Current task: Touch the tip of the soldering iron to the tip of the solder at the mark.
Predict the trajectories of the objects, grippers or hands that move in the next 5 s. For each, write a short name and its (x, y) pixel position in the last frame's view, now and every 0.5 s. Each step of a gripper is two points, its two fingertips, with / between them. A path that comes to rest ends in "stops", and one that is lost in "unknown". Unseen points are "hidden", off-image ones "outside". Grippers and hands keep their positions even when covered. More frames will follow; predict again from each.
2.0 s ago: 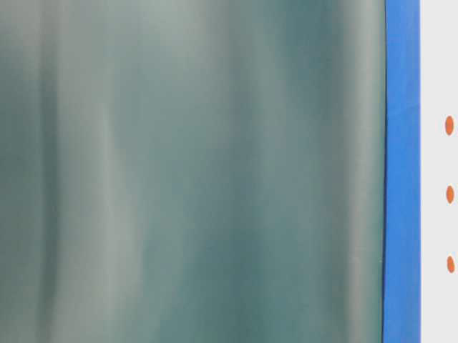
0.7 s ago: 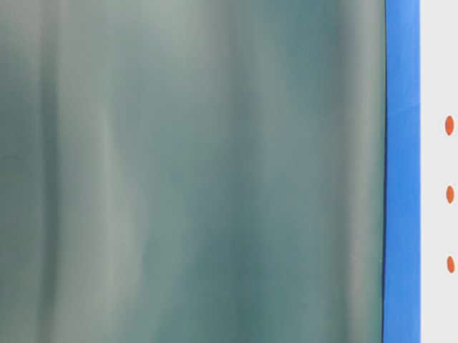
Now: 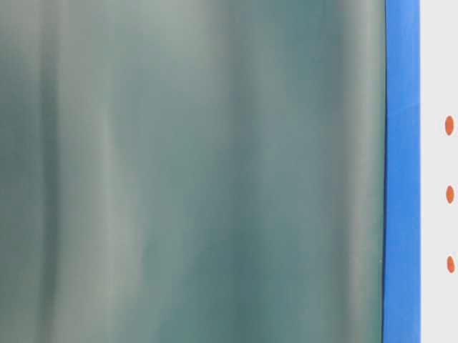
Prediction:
red-handled soldering iron: hidden hidden hidden hidden hidden (452, 12) (396, 79) (368, 84) (369, 88) stops
yellow solder wire: hidden hidden hidden hidden hidden (452, 310) (435, 300) (406, 287) (413, 300) (431, 312) (451, 308)
left gripper: outside outside outside outside outside outside outside (388, 313)/(391, 323) outside (415, 339)/(418, 342) (429, 340)/(432, 342)
right gripper: outside outside outside outside outside outside (404, 39)/(411, 28) (375, 59)/(381, 49) (376, 66)/(382, 56) stops

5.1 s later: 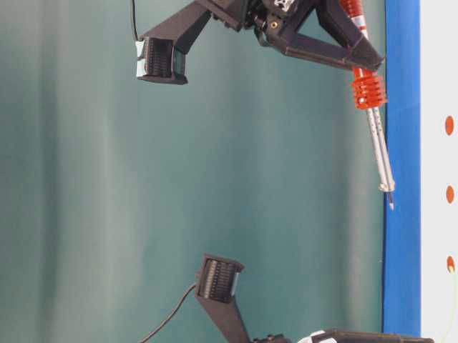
red-handled soldering iron: (369, 90) (371, 100) (403, 133) (412, 141) (414, 143) (414, 143) (414, 143) (414, 143) (411, 141) (390, 124) (370, 108)
yellow solder wire: (454, 306) (454, 306) (454, 306) (454, 306) (454, 306) (454, 306) (454, 306) (454, 307) (451, 309) (427, 315) (403, 322)
right gripper: (376, 69)/(382, 59) (379, 83)/(385, 73) (413, 122)/(419, 111) (422, 132)/(428, 121) (424, 133)/(430, 122) (424, 134)/(431, 122) (424, 134)/(431, 122) (424, 134)/(431, 122) (421, 131)/(428, 120) (400, 113)/(406, 102) (378, 95)/(384, 85)

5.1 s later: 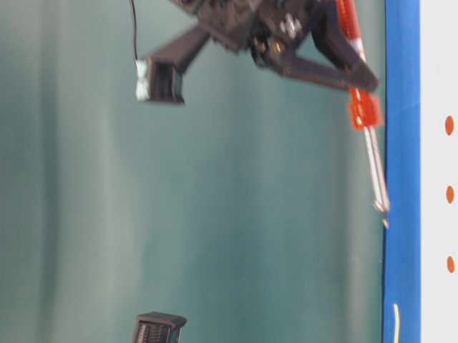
red-handled soldering iron: (364, 104) (363, 86) (364, 78) (367, 75) (370, 74) (398, 79) (419, 83) (424, 86) stops
yellow solder wire: (396, 324) (393, 317) (401, 298) (416, 278) (429, 274) (434, 276) stops
left gripper: outside outside (404, 281)/(408, 290) (417, 268)/(421, 278) (433, 263)/(437, 272) (438, 265)/(442, 274) stops
right gripper: (373, 91)/(379, 81) (371, 60)/(377, 50) (372, 48)/(377, 38) (375, 45)/(381, 35) (378, 44)/(384, 33) (405, 52)/(411, 41) (427, 59)/(433, 47) (433, 61)/(439, 49) stops

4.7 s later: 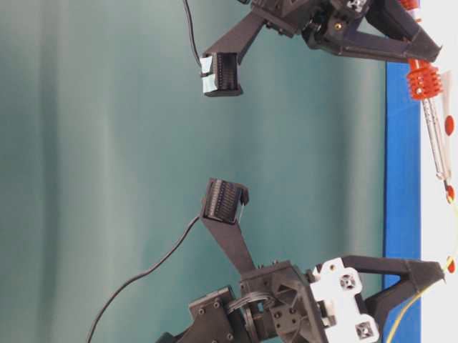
red-handled soldering iron: (425, 86) (425, 86) (425, 86) (425, 86) (425, 86) (416, 81) (384, 56) (371, 41) (385, 40) (399, 40) (420, 42)
yellow solder wire: (435, 277) (434, 276) (433, 276) (423, 276) (396, 283) (394, 291) (386, 286) (385, 277) (394, 262) (403, 247) (410, 241)
left gripper: (440, 267)/(444, 276) (439, 266)/(442, 275) (438, 265)/(441, 274) (426, 267)/(430, 277) (389, 285)/(392, 295) (384, 300)/(387, 310) (377, 292)/(380, 301) (384, 274)/(387, 283) (409, 242)/(412, 251) (434, 210)/(438, 219) (450, 195)/(453, 204)

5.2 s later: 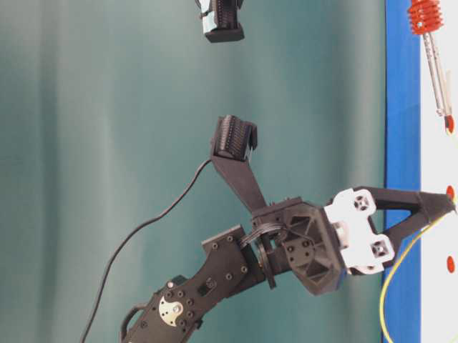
red-handled soldering iron: (431, 44) (432, 44) (432, 44) (432, 44) (432, 44) (432, 44) (432, 44) (430, 43) (407, 42) (357, 40) (320, 32)
yellow solder wire: (411, 243) (398, 232) (398, 232) (396, 229) (395, 228) (395, 228) (372, 239) (340, 265) (342, 281) (340, 284) (377, 293)
left gripper: (451, 198)/(454, 207) (432, 192)/(436, 202) (432, 192)/(436, 202) (431, 190)/(435, 200) (430, 188)/(434, 198) (430, 188)/(434, 198) (399, 204)/(403, 214) (348, 248)/(351, 258) (335, 283)/(340, 292) (330, 292)/(335, 302) outside

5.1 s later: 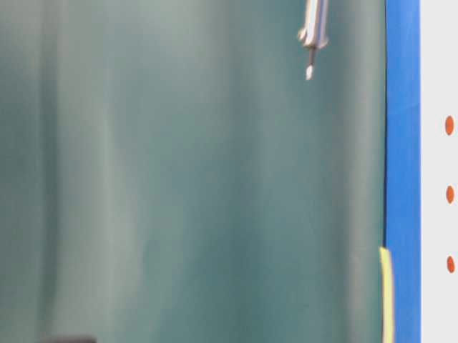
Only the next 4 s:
red-handled soldering iron: (313, 30) (455, 26) hidden hidden hidden hidden hidden hidden hidden

